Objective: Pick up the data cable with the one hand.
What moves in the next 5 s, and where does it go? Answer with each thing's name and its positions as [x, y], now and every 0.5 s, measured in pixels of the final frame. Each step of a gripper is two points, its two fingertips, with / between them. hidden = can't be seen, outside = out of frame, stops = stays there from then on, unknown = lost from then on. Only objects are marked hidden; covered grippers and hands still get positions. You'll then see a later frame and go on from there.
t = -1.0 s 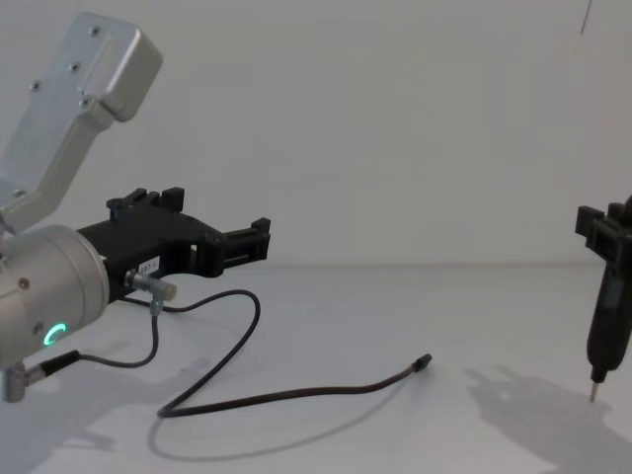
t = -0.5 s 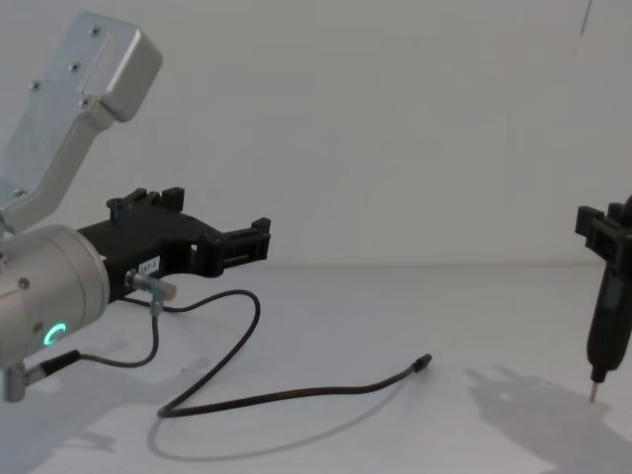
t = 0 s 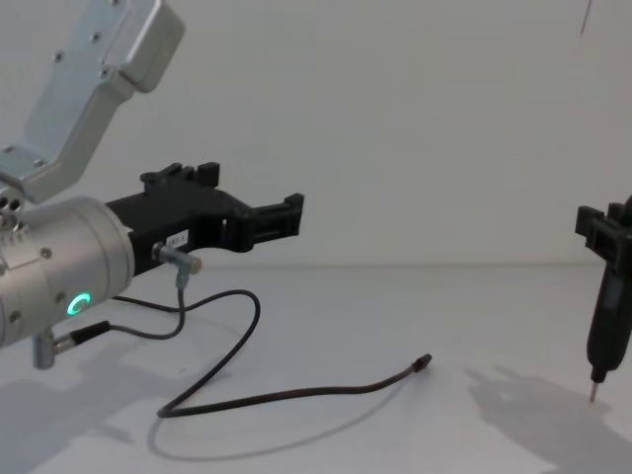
left gripper: [295, 204]/[210, 173] [344, 187]/[265, 153] [370, 196]/[303, 155] [369, 235]/[322, 184] [317, 330]/[294, 264] [294, 383]/[273, 309] [317, 417]/[290, 338] [337, 432]/[307, 350] [336, 436]/[312, 368] [331, 439]/[315, 390] [329, 410]/[322, 387]

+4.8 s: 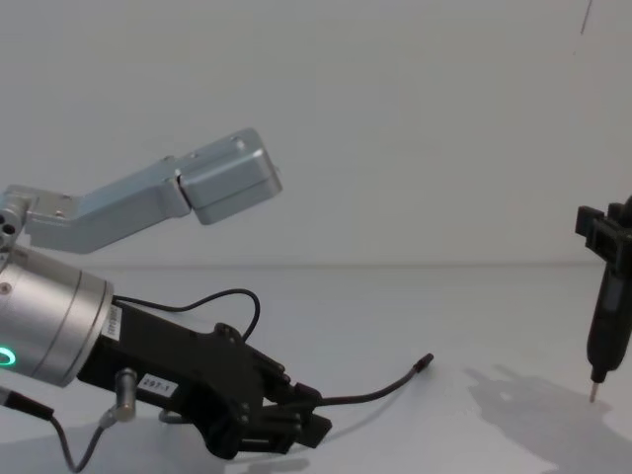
black data cable: [225, 365] [244, 345] [259, 307] [251, 279] [225, 280] [215, 281] stops
black electric screwdriver: [615, 299] [615, 299] [617, 296] [621, 282] [625, 257] [617, 198] [598, 148] [576, 103] [570, 89] [576, 96] [571, 82]
left gripper: [325, 433]/[317, 402] [336, 377]/[330, 364] [317, 306]/[313, 296] [268, 258]/[266, 247] [220, 261]/[219, 250] [201, 262]/[202, 252] [197, 263]/[198, 252] stops
right gripper: [586, 220]/[617, 215] [586, 220]/[617, 215] [588, 216]/[619, 211] [600, 190]/[628, 185] [627, 126]/[630, 124] outside outside outside outside outside outside

